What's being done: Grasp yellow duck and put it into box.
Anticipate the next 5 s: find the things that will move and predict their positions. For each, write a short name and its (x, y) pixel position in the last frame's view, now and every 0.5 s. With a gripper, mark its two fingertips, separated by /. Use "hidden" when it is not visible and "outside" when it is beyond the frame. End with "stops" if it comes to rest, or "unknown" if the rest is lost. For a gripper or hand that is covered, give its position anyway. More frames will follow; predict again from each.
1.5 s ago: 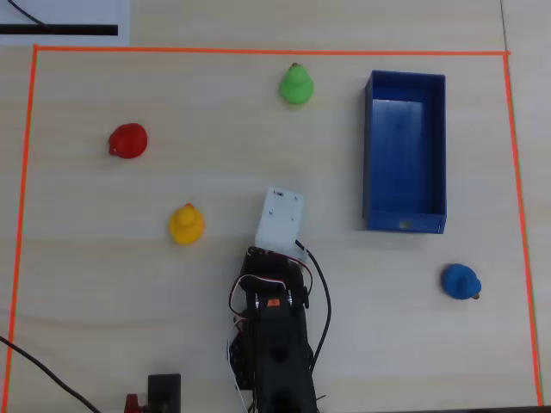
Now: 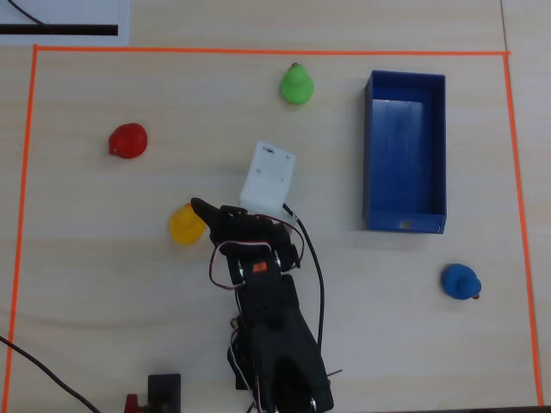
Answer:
yellow duck: (187, 225) (187, 225) (187, 225) (187, 225) (202, 220) (275, 195) (349, 170) (398, 155) (409, 153) (413, 151) (415, 149)
gripper: (247, 217)/(200, 199) (228, 231)/(184, 208) (206, 240)/(160, 222) (202, 236)/(156, 218) (207, 234)/(163, 216) (209, 233)/(202, 230) (349, 151)/(344, 146) (398, 165)/(392, 156) (352, 185)/(350, 181) (263, 257)/(263, 257) (266, 254)/(260, 252)

